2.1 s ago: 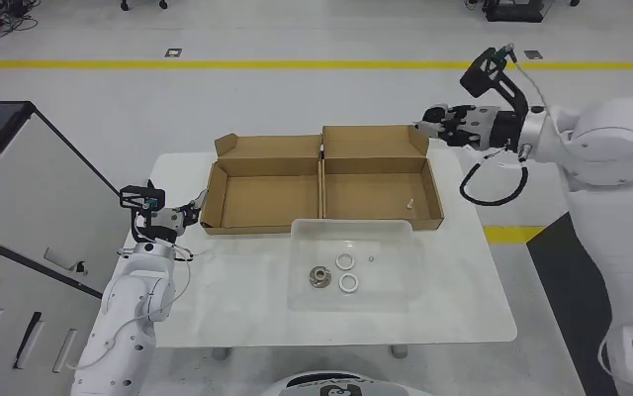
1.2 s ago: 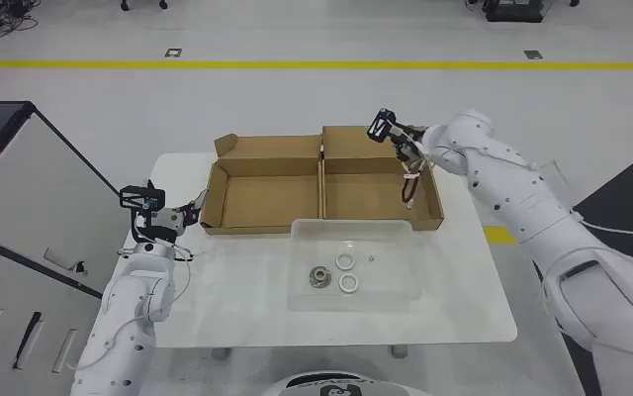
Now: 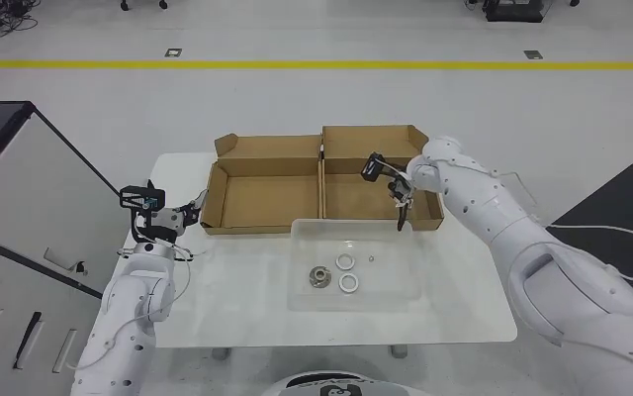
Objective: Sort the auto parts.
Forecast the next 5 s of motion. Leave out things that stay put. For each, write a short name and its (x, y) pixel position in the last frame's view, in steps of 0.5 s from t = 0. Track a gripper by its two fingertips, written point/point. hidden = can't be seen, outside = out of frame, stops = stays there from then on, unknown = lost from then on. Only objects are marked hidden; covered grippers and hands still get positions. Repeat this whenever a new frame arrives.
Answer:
robot's right gripper: (396, 193)/(396, 192) (396, 198)/(399, 192) (386, 197)/(404, 165) (391, 194)/(414, 148) (395, 221)/(419, 169) (392, 229)/(414, 175) (380, 277)/(382, 218) (383, 285)/(381, 229) (381, 296)/(377, 241) (373, 286)/(372, 244) (368, 269)/(368, 245)

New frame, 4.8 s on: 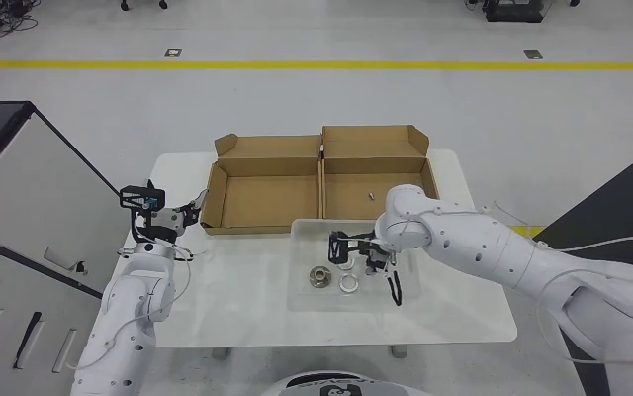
small metal screw: hidden hidden hidden hidden hidden hidden hidden hidden (373, 222) (388, 200) (465, 186)
robot's right gripper: (370, 274)/(370, 248) (370, 267)/(371, 244) (372, 265)/(373, 245) (371, 266)/(372, 247) (370, 265)/(371, 247) (372, 255)/(372, 254) (374, 252)/(374, 251) (376, 254)/(376, 254) (371, 225)/(371, 224) (381, 199)/(380, 199) (448, 188)/(447, 188)

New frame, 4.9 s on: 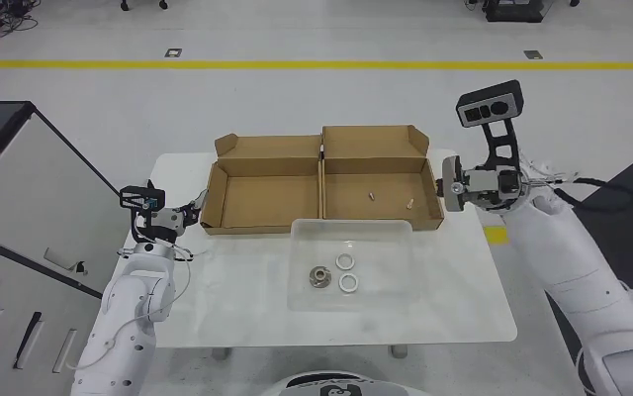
small metal screw: (457, 187) (499, 184) (515, 161) (475, 153) (428, 167) (458, 154) (460, 157) (436, 169) (434, 157) (433, 146) (421, 138)
robot's right gripper: (448, 186)/(447, 186) (458, 190)/(457, 190) (528, 152)/(527, 152) (452, 149)/(451, 150) (415, 171)/(414, 171) (494, 136)/(492, 137) (420, 170)/(419, 170) (458, 154)/(456, 155) (474, 149)/(473, 149) (446, 142)/(445, 142) (419, 138)/(419, 138)

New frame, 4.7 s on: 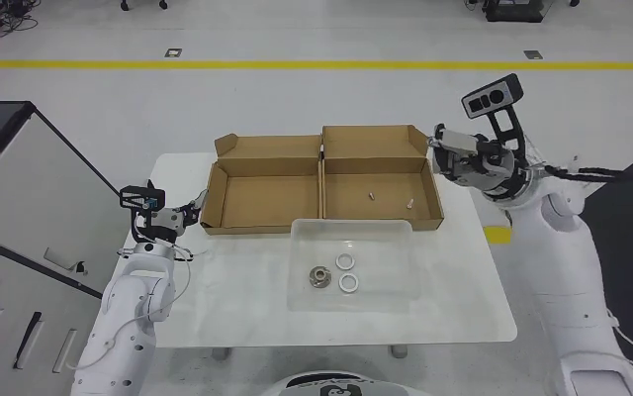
small metal screw: (432, 142) (413, 136) (394, 131) (389, 157) hidden hidden hidden (393, 190) stops
robot's right gripper: (427, 142)/(426, 143) (410, 136)/(410, 136) (397, 131)/(398, 131) (392, 157)/(393, 156) (394, 175)/(395, 175) (396, 186)/(396, 186) (392, 189)/(400, 187) (380, 180)/(411, 172) (375, 164)/(418, 154) (409, 172)/(424, 174) (489, 178)/(469, 190)

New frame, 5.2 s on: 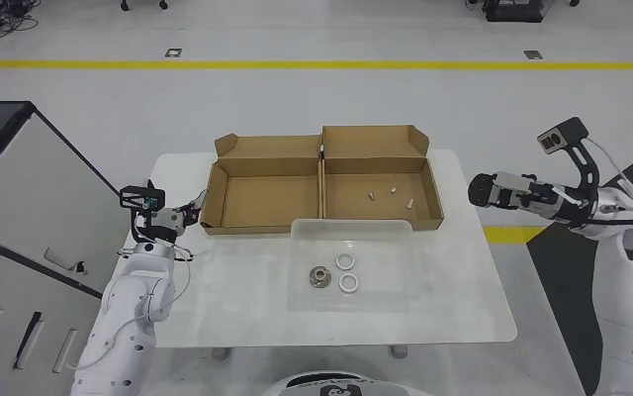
robot's left gripper: (145, 184)/(209, 193) (145, 180)/(209, 190) (221, 163)/(273, 207) (293, 177)/(322, 240) (325, 199)/(340, 263) (340, 218)/(351, 279) (344, 230)/(354, 288) (346, 228)/(355, 285) (345, 235)/(350, 292) (344, 234)/(348, 283) (343, 247)/(344, 266)

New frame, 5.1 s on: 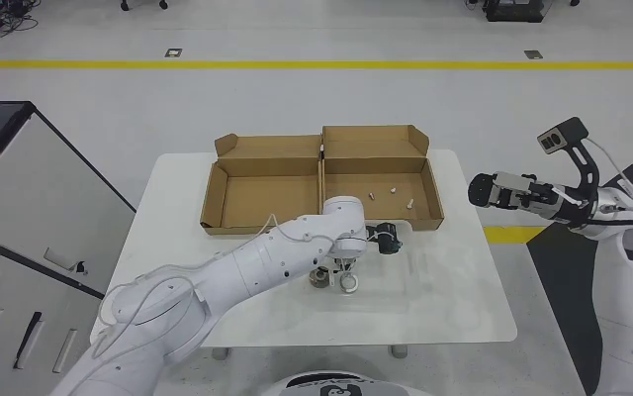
silver metal ring: hidden hidden (345, 261) (345, 261) (345, 261) (356, 250) (357, 246) (359, 244) (369, 218) (365, 200) (348, 203)
robot's left gripper: (343, 248)/(344, 264) (341, 245)/(343, 262) (342, 243)/(344, 264) (341, 244)/(343, 264) (342, 253)/(342, 255) (353, 240)/(354, 241) (355, 234)/(355, 235) (354, 234)/(354, 235) (371, 201)/(372, 203) (375, 175)/(376, 176) (342, 206)/(341, 208)

